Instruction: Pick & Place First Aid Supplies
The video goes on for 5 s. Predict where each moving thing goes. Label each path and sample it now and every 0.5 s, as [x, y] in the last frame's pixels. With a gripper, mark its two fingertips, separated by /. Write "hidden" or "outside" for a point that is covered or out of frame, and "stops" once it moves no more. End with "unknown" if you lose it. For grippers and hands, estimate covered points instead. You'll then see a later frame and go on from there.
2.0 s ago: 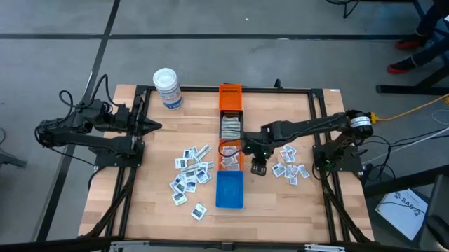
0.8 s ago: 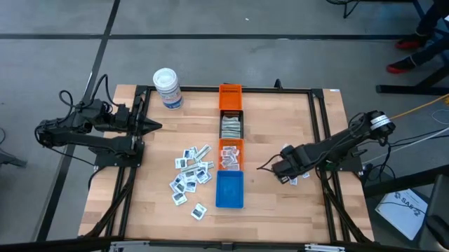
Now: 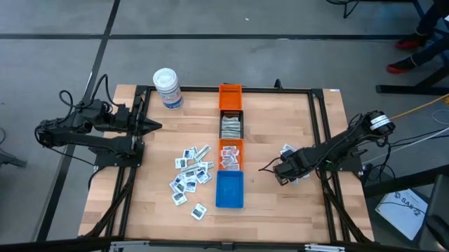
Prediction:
robot's right gripper: [290, 177]/[294, 175] [288, 176]/[290, 175] [287, 173]/[288, 173] [281, 170]/[281, 169] [264, 162]/[264, 161] [251, 156]/[251, 156] [241, 157]/[241, 157] [235, 159]/[235, 159] [235, 162]/[235, 154] [248, 167]/[249, 157] [267, 171]/[271, 162]

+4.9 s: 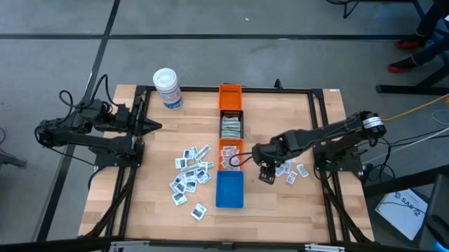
robot's right gripper: [262, 171]/[266, 162] [280, 165]/[288, 158] [285, 159]/[293, 154] [285, 152]/[293, 148] [285, 153]/[292, 150] [288, 152]/[290, 151] [284, 150]/[286, 149] [275, 144]/[276, 143] [260, 137]/[262, 136] [236, 139]/[237, 137] [229, 150]/[230, 147]

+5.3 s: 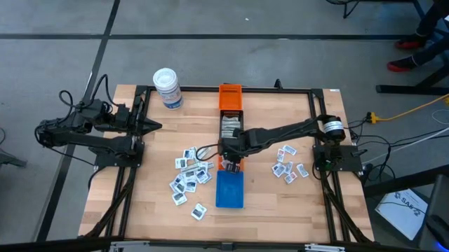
robot's right gripper: [229, 155]/[229, 152] [229, 159]/[231, 149] [239, 155]/[244, 145] [257, 161]/[264, 151] [273, 175]/[280, 166] [273, 179]/[280, 171] [271, 179]/[276, 172] [272, 177]/[274, 175] [270, 178]/[271, 176] [268, 179]/[272, 174] [266, 179]/[270, 174]

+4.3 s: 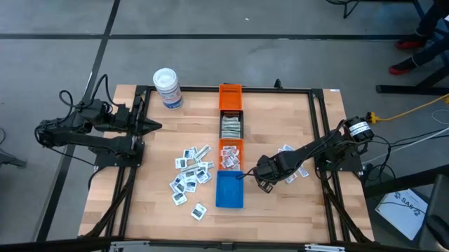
robot's right gripper: [269, 178]/[271, 175] [267, 180]/[271, 175] [267, 178]/[270, 175] [268, 177]/[269, 176] [269, 176]/[269, 175] [255, 174]/[255, 174] [233, 171]/[233, 171] [232, 157]/[232, 157] [230, 155]/[230, 155] [231, 158]/[232, 154] [231, 164]/[233, 159]

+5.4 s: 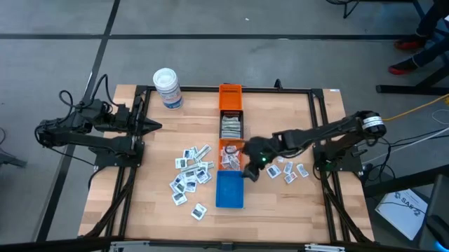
robot's right gripper: [241, 176]/[244, 170] [264, 184]/[270, 177] [268, 180]/[274, 173] [269, 179]/[275, 171] [270, 177]/[273, 172] [271, 175]/[271, 175] [270, 174]/[270, 174] [271, 171]/[271, 170] [270, 171]/[276, 164] [270, 176]/[277, 170] [273, 173]/[276, 170]

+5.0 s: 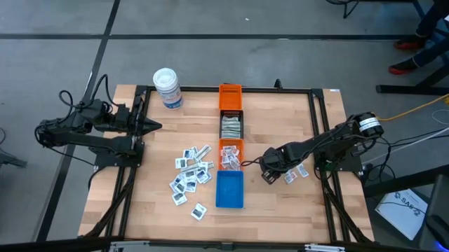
white dark-label packet: hidden hidden hidden [246, 169] [241, 172] [229, 185] [230, 193] [230, 194] stops
robot's right gripper: [273, 173]/[276, 170] [274, 172]/[274, 172] [269, 172]/[269, 172] [253, 172]/[253, 172] [245, 173]/[245, 173] [232, 185]/[232, 185] [235, 191]/[235, 191] [234, 194]/[235, 188] [233, 194]/[234, 186] [231, 183]/[233, 176] [239, 170]/[242, 164]

